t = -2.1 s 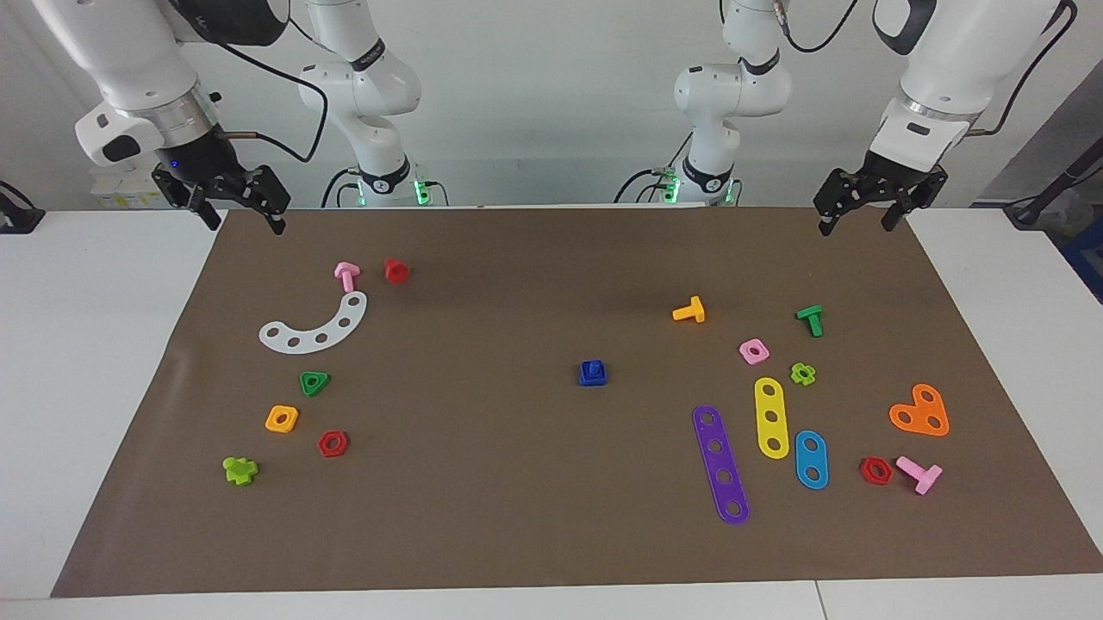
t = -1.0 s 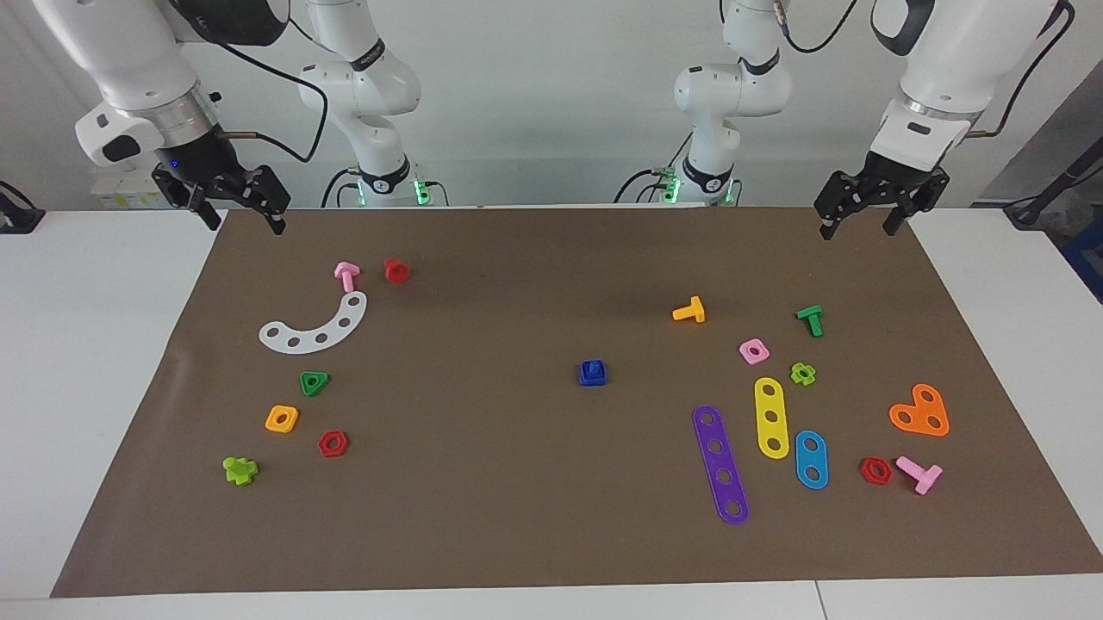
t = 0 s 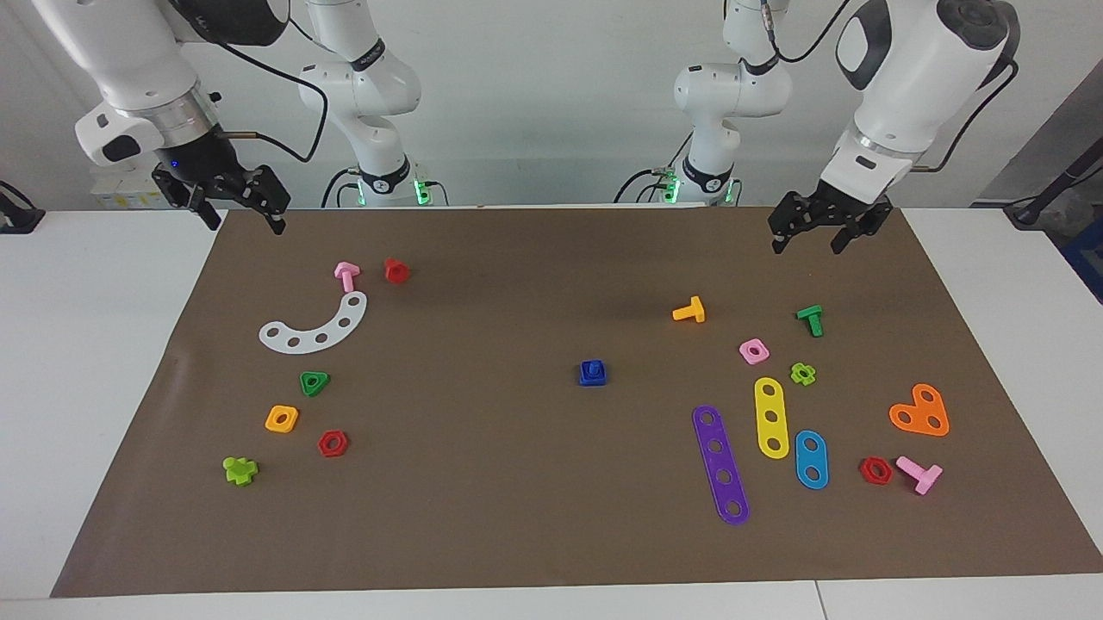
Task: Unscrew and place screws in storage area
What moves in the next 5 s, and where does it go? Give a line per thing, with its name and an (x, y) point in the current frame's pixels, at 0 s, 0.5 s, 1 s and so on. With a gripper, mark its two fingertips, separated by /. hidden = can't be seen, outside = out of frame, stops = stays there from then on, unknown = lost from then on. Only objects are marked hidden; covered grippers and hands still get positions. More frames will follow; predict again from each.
blue square nut: (593, 370) (593, 370) (593, 370) (593, 370) (593, 370) (595, 369) (595, 367) (617, 367) (673, 369) (697, 360) (693, 356)
robot's left gripper: (780, 249)/(835, 248) (658, 318)/(708, 315) (583, 357)/(627, 355) (575, 372)/(616, 372) (580, 373)/(612, 374) (584, 374)/(606, 374) (584, 372)/(606, 372) (594, 368)/(618, 368) (682, 371)/(706, 370) (684, 359)/(705, 359) (681, 358)/(727, 359)
robot's right gripper: (218, 225)/(278, 229) (218, 225)/(278, 229) (218, 225)/(278, 229) (218, 225)/(278, 229) (218, 225)/(278, 229) (218, 225)/(278, 229) (218, 225)/(278, 229) (218, 225)/(278, 229) (218, 225)/(278, 229) (260, 241)/(323, 241) (408, 298)/(467, 298)

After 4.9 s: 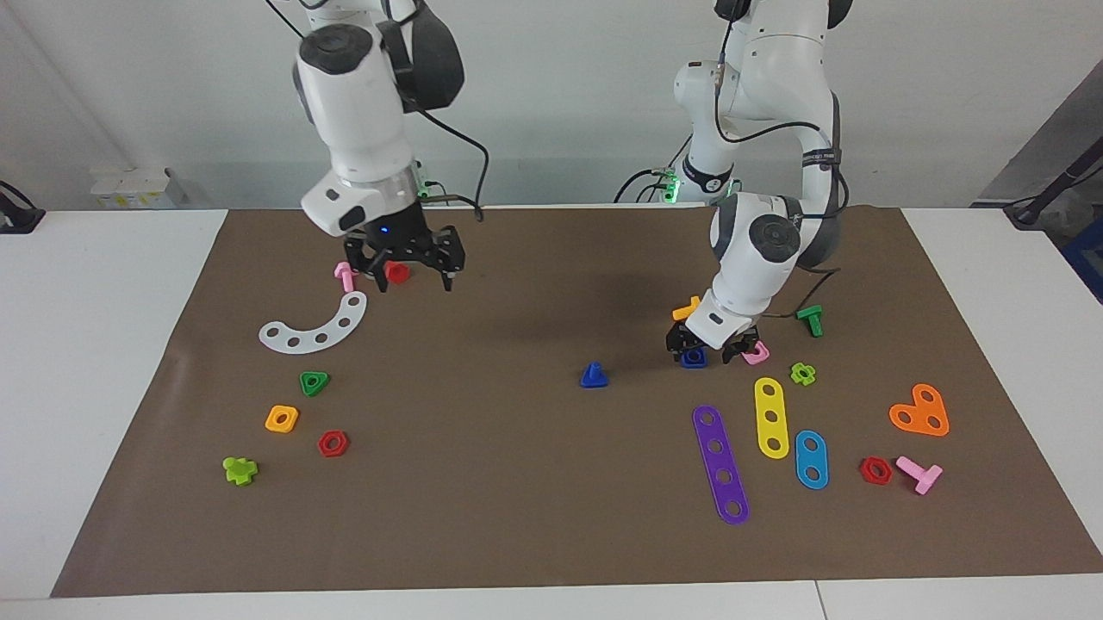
blue triangle-head screw: (593, 375) (593, 375) (593, 375) (593, 375) (593, 375) (593, 375) (593, 378) (545, 384) (398, 394) (345, 396) (351, 391)
robot's left gripper: (679, 357)/(723, 359) (786, 339)/(835, 336) (821, 276)/(872, 272) (815, 233)/(870, 228) (817, 233)/(872, 228) (829, 239)/(884, 233) (842, 225)/(901, 220) stops
robot's right gripper: (388, 289)/(448, 288) (548, 353)/(601, 352) (581, 379)/(627, 375) (582, 374)/(610, 371) (583, 373)/(609, 370) (588, 376)/(604, 374) (589, 378)/(598, 377) (572, 385)/(582, 384) (389, 392)/(401, 392) (338, 393)/(348, 392) (338, 390)/(356, 388)

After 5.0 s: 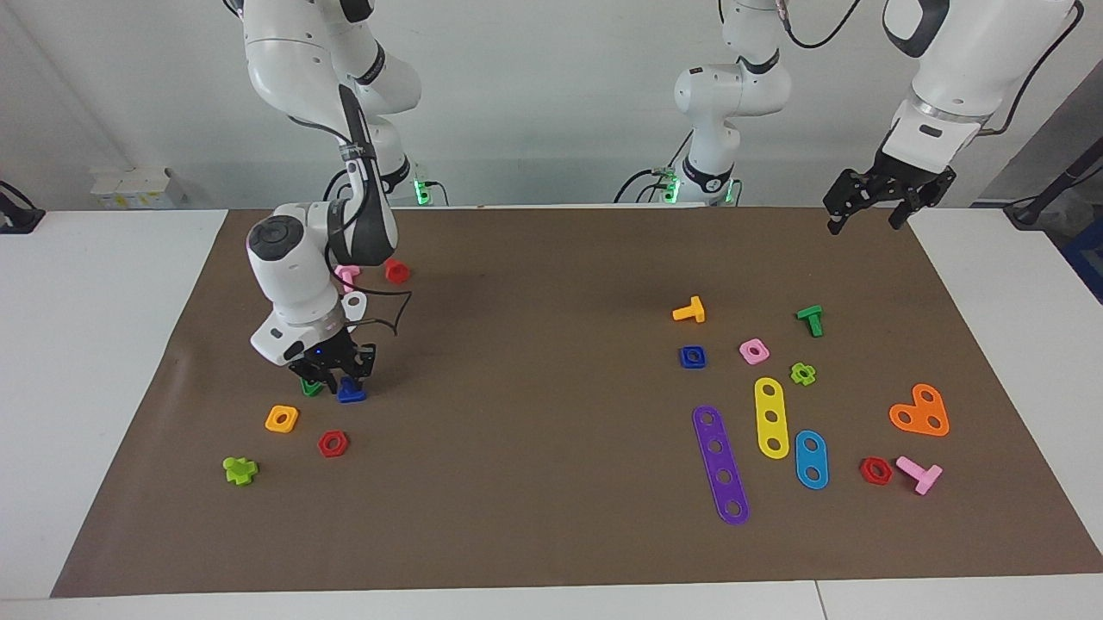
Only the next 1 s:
robot's right gripper: (337, 390)/(357, 388) (283, 354)/(339, 354) (215, 245)/(278, 248)

